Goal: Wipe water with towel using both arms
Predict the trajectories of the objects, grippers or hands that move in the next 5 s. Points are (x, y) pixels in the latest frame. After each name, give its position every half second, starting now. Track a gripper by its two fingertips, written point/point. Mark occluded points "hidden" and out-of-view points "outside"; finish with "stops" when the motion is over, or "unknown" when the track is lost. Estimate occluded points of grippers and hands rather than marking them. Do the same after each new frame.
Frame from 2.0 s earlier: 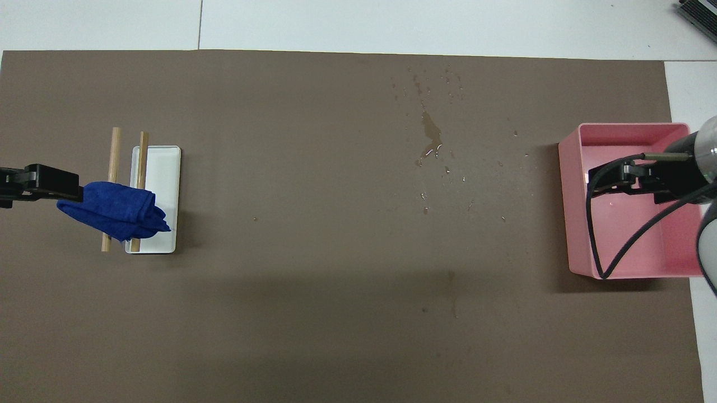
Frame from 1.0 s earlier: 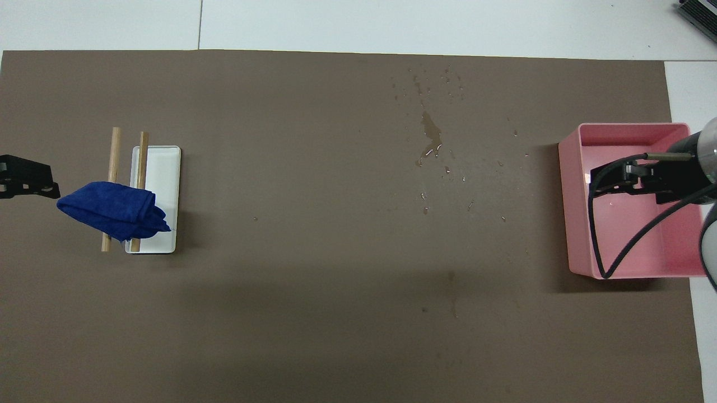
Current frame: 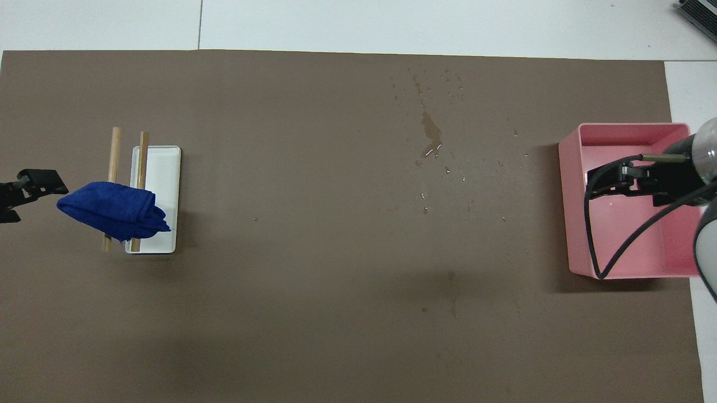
blue towel: (115, 210) (115, 210) (116, 211) (123, 208) (152, 190) (246, 179) (349, 178) (400, 164) (405, 159) (412, 165) (430, 146)
robot's left gripper: (58, 187)/(13, 213) (91, 181)/(48, 206) (99, 188)/(68, 205) (79, 192)/(70, 197) (115, 166)/(109, 173) (227, 159)/(225, 168) (335, 177)/(336, 188) (369, 163)/(373, 174) (387, 160)/(392, 170) (396, 165)/(401, 176) (385, 149)/(400, 189)
robot's right gripper: (654, 199)/(591, 193) (653, 201)/(590, 193) (652, 202)/(589, 195) (652, 204)/(589, 196) (633, 207)/(575, 188) (557, 202)/(514, 161) (470, 190)/(443, 135) (448, 203)/(426, 146) (429, 194)/(410, 137) (420, 172)/(413, 148) (425, 161)/(421, 148)

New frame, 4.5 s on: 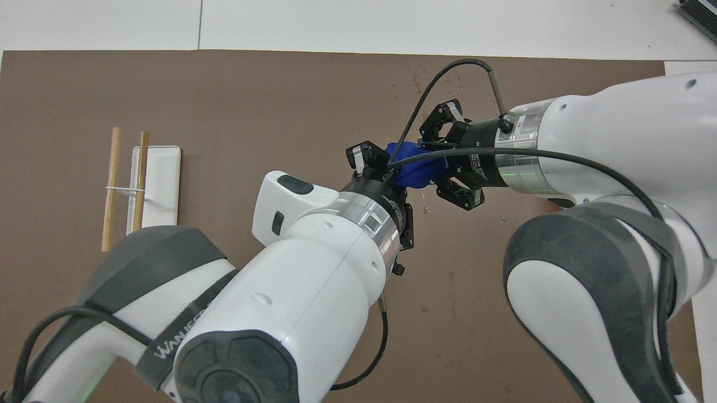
blue towel: (412, 166) (432, 144) (449, 123) (428, 95) (410, 91) (406, 100) (407, 110) (420, 124) (426, 159) (433, 189) (432, 218)
robot's left gripper: (396, 165)/(401, 176) (382, 147)/(398, 190) (269, 111)/(281, 176) (129, 104)/(127, 167) (52, 160)/(11, 211) (40, 193)/outside (42, 196)/outside (44, 192)/outside (56, 189)/outside (79, 185)/(18, 198) (78, 193)/(15, 201)
robot's right gripper: (419, 170)/(413, 150) (427, 160)/(423, 146) (459, 115)/(454, 104) (438, 81)/(433, 72) (411, 84)/(406, 76) (416, 89)/(412, 81) (412, 107)/(408, 99) (425, 123)/(421, 115) (432, 158)/(427, 150) (438, 187)/(433, 179) (442, 216)/(437, 208)

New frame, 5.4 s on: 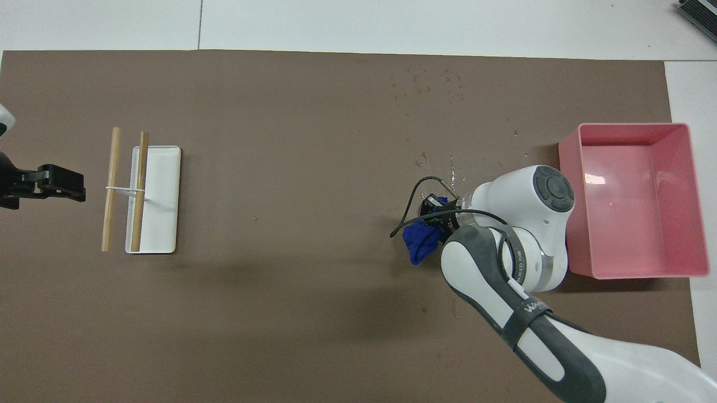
blue towel: (421, 237) (437, 231) (539, 219) (628, 217) (634, 228) (623, 235) stops
robot's left gripper: (77, 193)/(14, 201) (76, 190)/(12, 198) (83, 187)/(20, 195) (82, 185)/(19, 193) (92, 184)/(30, 190) (89, 188)/(25, 195) stops
robot's right gripper: (429, 234)/(423, 227) (422, 217)/(417, 209) (521, 195)/(514, 187) (633, 212)/(624, 206) (635, 225)/(626, 220) (639, 232)/(611, 220) (666, 211)/(621, 197) (630, 200)/(578, 193) (634, 185)/(572, 177) (659, 190)/(594, 180) (668, 192)/(603, 181)

